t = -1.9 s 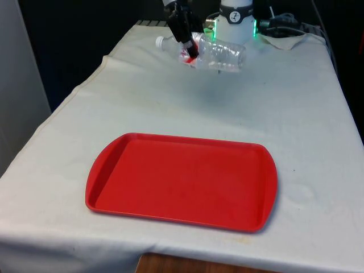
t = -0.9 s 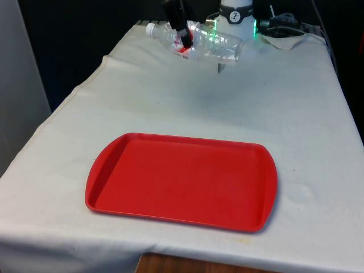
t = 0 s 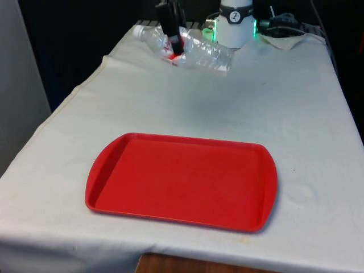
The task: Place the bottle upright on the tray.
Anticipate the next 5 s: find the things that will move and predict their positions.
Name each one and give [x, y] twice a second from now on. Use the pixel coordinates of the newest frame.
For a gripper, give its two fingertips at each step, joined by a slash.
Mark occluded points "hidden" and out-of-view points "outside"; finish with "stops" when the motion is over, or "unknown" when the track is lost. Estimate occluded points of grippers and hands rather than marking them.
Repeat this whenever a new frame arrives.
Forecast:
clear plastic bottle: [188, 48] [183, 57] [177, 65] [168, 73] [159, 79] [149, 83] [138, 86] [129, 89] [124, 92] [117, 92] [110, 91]
black robot gripper: [179, 53]/[183, 41] [175, 61]/[179, 48] [171, 68]/[174, 55] [163, 76]/[166, 61] [153, 81]/[157, 66] [142, 86]/[147, 71] [131, 90]/[136, 74] [122, 92]/[128, 76] [118, 96]/[124, 79] [111, 96]/[118, 79] [104, 95]/[111, 78]

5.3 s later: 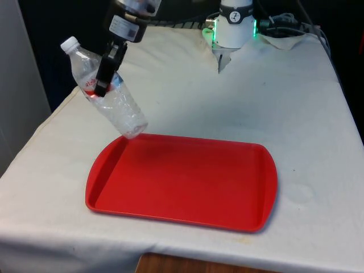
clear plastic bottle: [105, 90] [101, 88] [100, 84] [100, 80] [105, 77] [114, 74] [125, 71] [129, 70] [134, 75] [139, 88] [144, 105]
black robot gripper: [99, 94]/[106, 78] [95, 93]/[102, 76] [93, 88]/[101, 71] [92, 82]/[100, 66] [98, 78]/[105, 62] [108, 76]/[115, 59] [119, 74]/[126, 56] [123, 72]/[130, 54] [128, 77]/[134, 58] [133, 90]/[139, 70] [139, 107]/[144, 87]

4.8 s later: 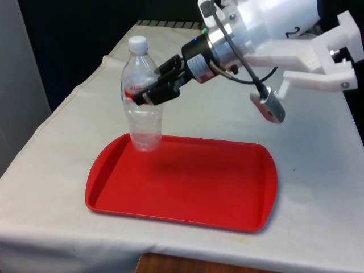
clear plastic bottle: [142, 98] [147, 115] [148, 121] [149, 127] [149, 132] [148, 133] [147, 133] [148, 132] [151, 132] stops
black robot gripper: [136, 100]/[142, 80] [142, 117]/[147, 97] [142, 122]/[147, 103] [143, 128]/[148, 108] [144, 132]/[148, 113] [142, 133]/[147, 114] [142, 134]/[146, 114] [142, 133]/[147, 114] [145, 134]/[150, 114] [145, 135]/[151, 113] [148, 137]/[155, 112]

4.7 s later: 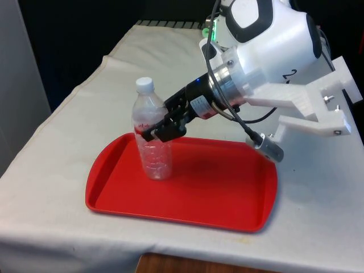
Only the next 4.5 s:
black robot gripper: [145, 136]/[152, 113] [150, 137]/[157, 112] [154, 139]/[162, 111] [167, 133]/[174, 107] [171, 118]/[179, 95] [168, 100]/[179, 79] [168, 87]/[179, 68] [166, 73]/[179, 56] [165, 53]/[179, 40] [167, 31]/[182, 21]

